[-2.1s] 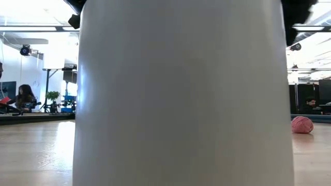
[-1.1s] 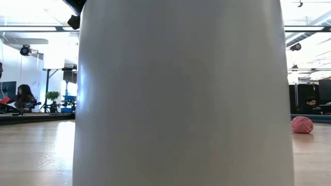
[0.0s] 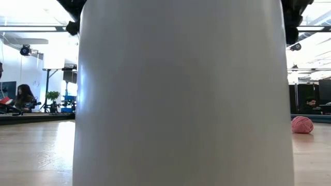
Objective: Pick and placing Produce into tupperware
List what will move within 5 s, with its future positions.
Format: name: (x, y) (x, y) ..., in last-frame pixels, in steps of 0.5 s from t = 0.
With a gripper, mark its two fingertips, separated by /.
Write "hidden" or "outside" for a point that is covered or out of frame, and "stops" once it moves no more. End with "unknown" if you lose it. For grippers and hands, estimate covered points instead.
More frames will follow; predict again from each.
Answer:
left gripper: (116, 57)/(127, 54) (118, 70)/(129, 67) (121, 74)/(131, 72) (123, 73)/(134, 71) (126, 73)/(137, 70) (129, 65)/(139, 63) (131, 57)/(142, 54) (134, 48)/(144, 46) (131, 45)/(142, 43) (127, 44)/(138, 42) (124, 48)/(134, 45)
right gripper: (228, 85)/(241, 88) (228, 89)/(242, 92) (228, 90)/(243, 93) (228, 90)/(243, 93) (228, 90)/(243, 93) (246, 92)/(262, 93) (270, 94)/(287, 92) (294, 95)/(311, 92) (297, 106)/(314, 104) (296, 118)/(312, 121) (294, 122)/(308, 125)

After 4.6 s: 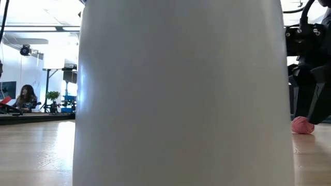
pink yarn ball: (303, 126) (302, 126) (301, 126) (294, 117) hidden hidden hidden hidden hidden hidden hidden
left gripper: (127, 44)/(137, 41) (123, 49)/(133, 47) (123, 49)/(133, 47) (123, 49)/(133, 47) (123, 49)/(133, 47) (123, 49)/(133, 47) (126, 61)/(138, 59) (130, 75)/(143, 74) (134, 90)/(149, 90) (134, 100)/(150, 100) (134, 106)/(150, 106)
right gripper: (295, 120)/(312, 124) (293, 122)/(307, 125) (294, 129)/(310, 135) (288, 120)/(298, 126) (258, 80)/(267, 84) (228, 69)/(238, 72) (222, 75)/(233, 78) (221, 86)/(233, 88) (220, 96)/(233, 99) stops

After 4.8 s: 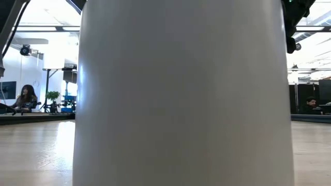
left gripper: (134, 106)/(150, 106) (134, 106)/(150, 106) (137, 106)/(145, 106) (146, 100)/(153, 100) (153, 96)/(160, 96) (158, 96)/(165, 96) (155, 96)/(163, 96) (151, 98)/(159, 98) (150, 100)/(158, 100) (150, 101)/(158, 101) (150, 103)/(158, 103)

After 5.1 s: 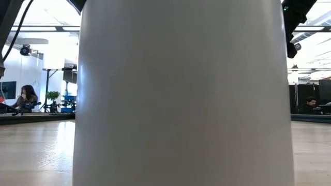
left gripper: (150, 103)/(158, 103) (151, 102)/(159, 102) (155, 98)/(163, 98) (158, 98)/(165, 98) (155, 98)/(163, 98) (155, 102)/(163, 102) stops

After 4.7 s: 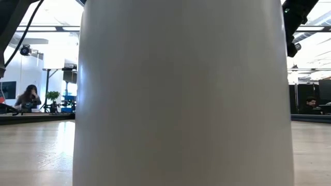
left gripper: (155, 103)/(163, 103) (155, 103)/(163, 103) (155, 103)/(163, 103) (155, 103)/(163, 103) (155, 99)/(163, 99) (157, 98)/(165, 98) (158, 98)/(165, 98) (156, 98)/(164, 98) (150, 96)/(158, 96) (147, 100)/(155, 100) (145, 103)/(153, 103)

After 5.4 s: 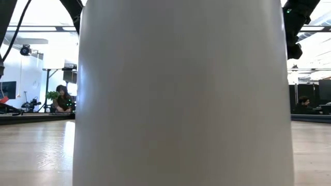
left gripper: (145, 103)/(153, 103) (145, 103)/(153, 103) (145, 102)/(153, 102) (147, 97)/(155, 97) (147, 98)/(155, 98) (127, 57)/(137, 53) (104, 26)/(116, 24) (83, 0)/(96, 3) (62, 1)/(84, 19) (65, 12)/(82, 36) (77, 26)/(86, 47)
right gripper: (221, 103)/(234, 106) (222, 103)/(235, 106) (222, 103)/(235, 106) (222, 103)/(235, 106) (222, 103)/(235, 106) (231, 56)/(242, 50) (251, 26)/(261, 20) (273, 4)/(284, 0) (276, 7)/(292, 0) (275, 4)/(292, 0) (272, 9)/(287, 0)

